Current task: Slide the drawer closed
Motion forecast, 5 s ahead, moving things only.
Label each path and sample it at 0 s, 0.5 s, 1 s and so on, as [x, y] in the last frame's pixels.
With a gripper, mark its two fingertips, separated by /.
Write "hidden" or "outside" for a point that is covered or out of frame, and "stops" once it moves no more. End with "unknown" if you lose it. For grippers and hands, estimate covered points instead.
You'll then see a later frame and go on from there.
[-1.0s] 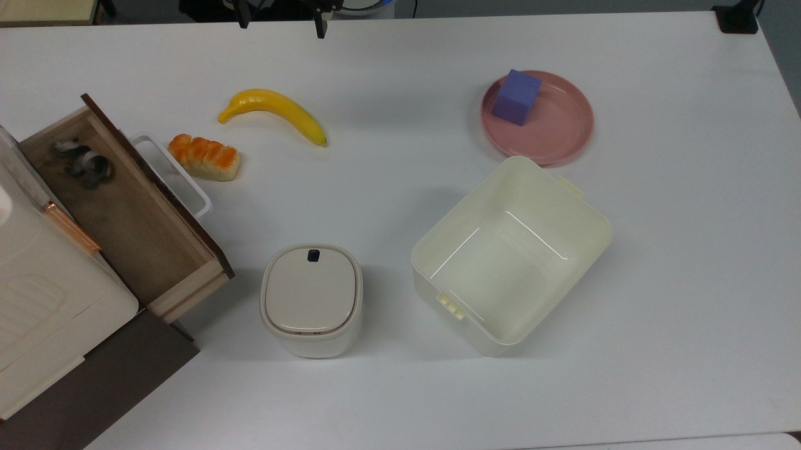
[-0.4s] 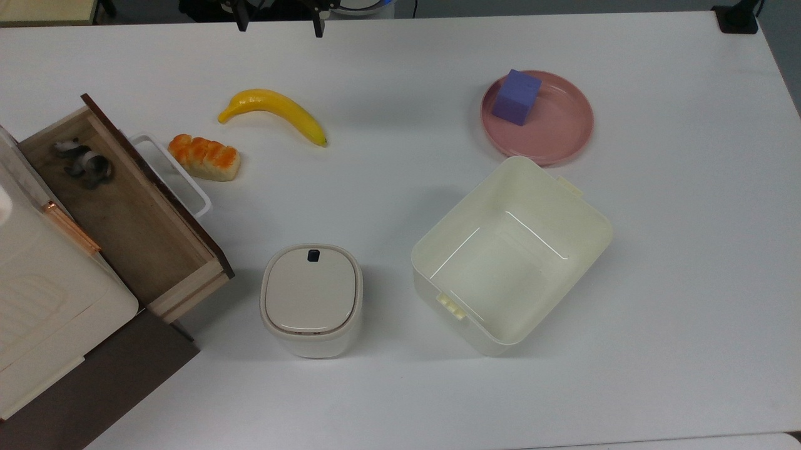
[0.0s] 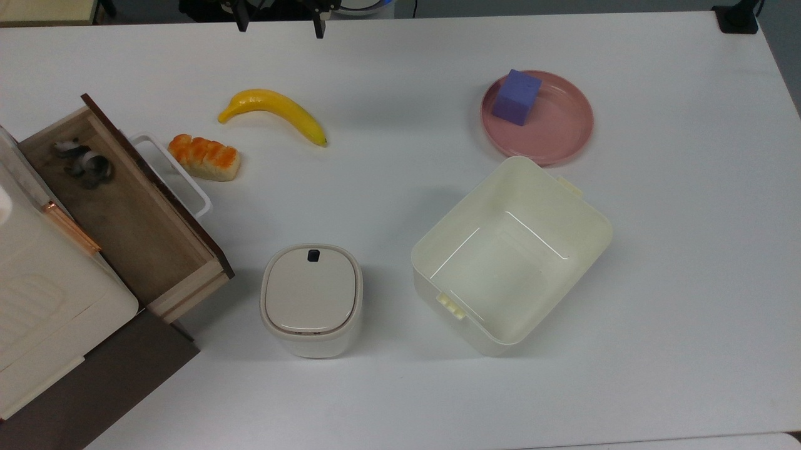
wooden drawer with white handle: [118, 212] [118, 212] [118, 212] [118, 212] [118, 212] [118, 212] [118, 212] [118, 212] [118, 212] [95, 225] [67, 243]
gripper: [247, 28]/[317, 34] [252, 28]/[316, 34] [255, 26]/[316, 31] [251, 24]/[320, 29] [250, 23]/[320, 29] [276, 40]/[304, 43] [256, 74]/[257, 74] [233, 150]/[234, 150] [221, 181]/[222, 181] [175, 199]/[176, 199] [131, 200]/[131, 201]

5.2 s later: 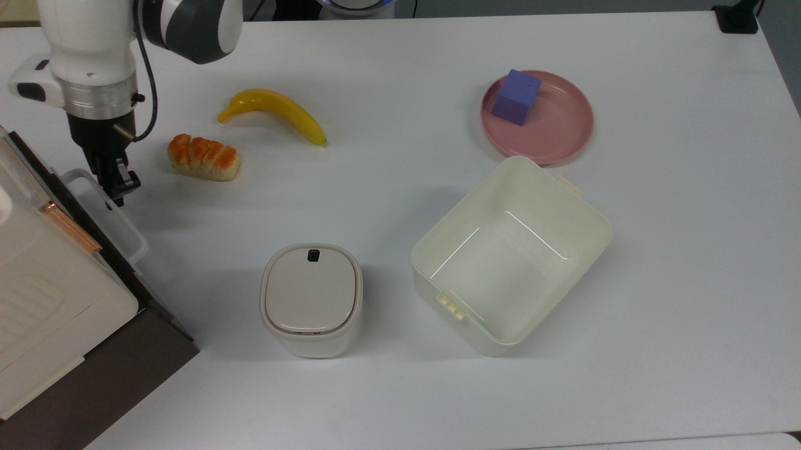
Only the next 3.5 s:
gripper: [117, 204]/[118, 205] [106, 206]/[106, 207] [144, 177]/[145, 178] [215, 121]/[215, 121] [244, 65]/[245, 65] [240, 50]/[275, 58] [232, 15]/[303, 25] [229, 11]/[302, 20]

